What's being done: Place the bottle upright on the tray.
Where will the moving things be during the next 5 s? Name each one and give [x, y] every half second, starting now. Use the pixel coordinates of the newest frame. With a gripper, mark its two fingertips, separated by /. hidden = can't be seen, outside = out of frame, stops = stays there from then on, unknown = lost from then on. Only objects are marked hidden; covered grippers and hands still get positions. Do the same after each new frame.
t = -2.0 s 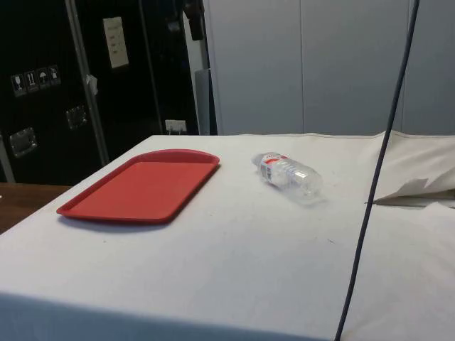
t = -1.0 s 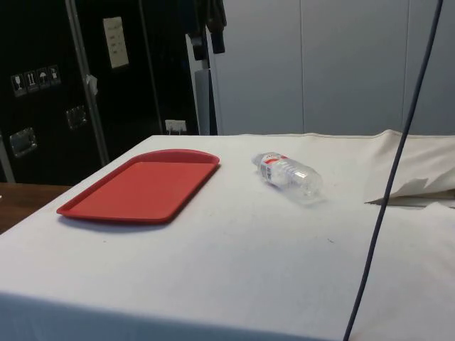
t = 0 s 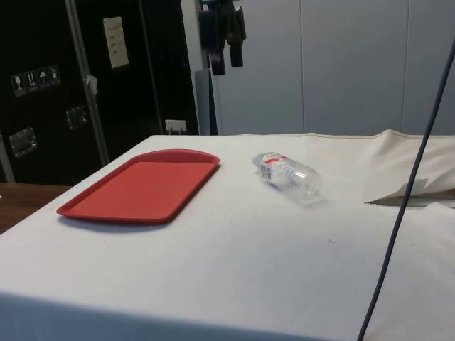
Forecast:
black two-finger gripper: [219, 74]/[237, 66] [224, 86]/[242, 77] [230, 97]/[248, 87] [234, 103]/[253, 92] [238, 108]/[258, 97] [242, 113]/[263, 102] [246, 117]/[267, 105] [249, 122]/[272, 110] [251, 128]/[274, 115] [249, 133]/[274, 121] [247, 137]/[273, 126]

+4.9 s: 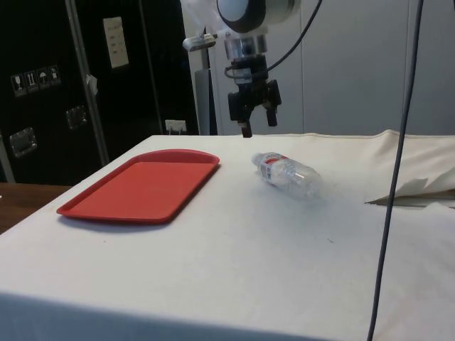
black two-finger gripper: [247, 136]/[273, 126] [248, 137]/[272, 126] [250, 140]/[275, 129] [252, 143]/[278, 131] [254, 148]/[280, 136] [255, 154]/[283, 142] [255, 159]/[285, 147] [256, 163]/[287, 152] [254, 167]/[286, 158] [255, 170]/[288, 161] [257, 173]/[290, 163]

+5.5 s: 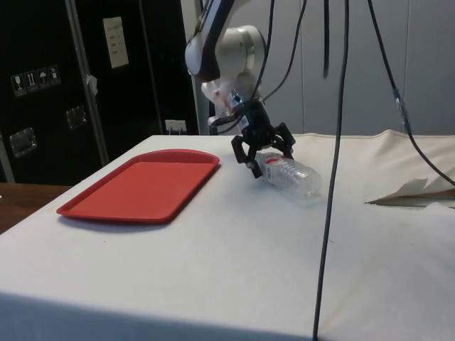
black two-finger gripper: [259, 176]/[291, 166] [259, 177]/[292, 166] [259, 177]/[293, 167] [260, 178]/[293, 168] [261, 178]/[294, 168] [261, 178]/[294, 168] [261, 178]/[294, 168] [261, 178]/[294, 168] [260, 177]/[293, 168] [264, 176]/[291, 167] [272, 174]/[287, 165]

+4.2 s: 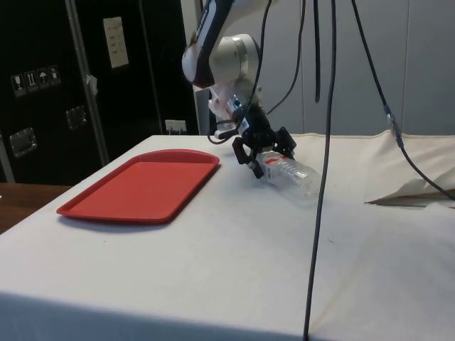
clear plastic bottle with red label: [289, 175] [290, 172] [291, 168] [289, 159] [285, 142] [280, 126] [274, 122] [273, 123] [272, 123] [269, 124] [265, 119]
black two-finger gripper: [260, 177]/[293, 168] [267, 175]/[289, 166] [273, 172]/[285, 164] [271, 164]/[283, 155] [267, 148]/[279, 140] [262, 131]/[274, 124] [255, 127]/[268, 119] [254, 127]/[267, 119] [253, 127]/[266, 119] [250, 127]/[263, 119] [247, 121]/[260, 113]

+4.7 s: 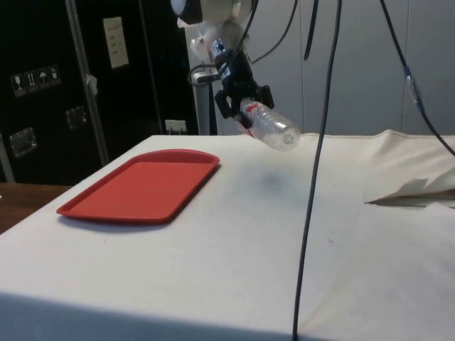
clear plastic bottle with red label: [267, 124] [264, 116] [261, 107] [259, 100] [258, 100] [257, 101] [253, 101] [249, 101] [244, 100] [239, 98] [233, 95]
black two-finger gripper: [249, 126]/[262, 119] [246, 117]/[259, 109] [243, 107]/[256, 100] [240, 99]/[253, 92] [239, 99]/[252, 91] [238, 98]/[250, 91] [234, 97]/[247, 90] [230, 96]/[243, 89] [226, 94]/[239, 87] [221, 91]/[234, 84] [216, 87]/[230, 81]

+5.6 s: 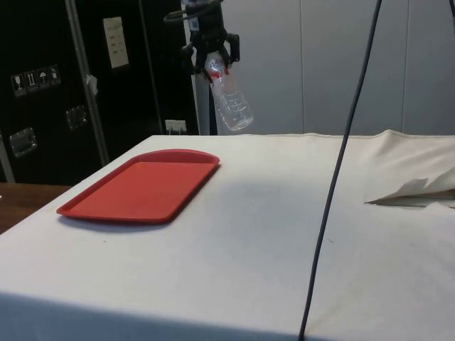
clear plastic bottle with red label: [227, 91] [225, 89] [221, 87] [213, 84] [204, 82] [189, 81] [170, 81] [161, 84] [156, 86] [153, 87] [150, 88]
black two-finger gripper: [211, 82]/[225, 77] [209, 80]/[222, 75] [206, 78]/[219, 73] [198, 74]/[212, 70] [191, 71]/[204, 68] [176, 69]/[190, 66] [157, 69]/[171, 66] [149, 72]/[163, 69] [144, 73]/[158, 71] [140, 74]/[155, 72] [137, 75]/[151, 73]

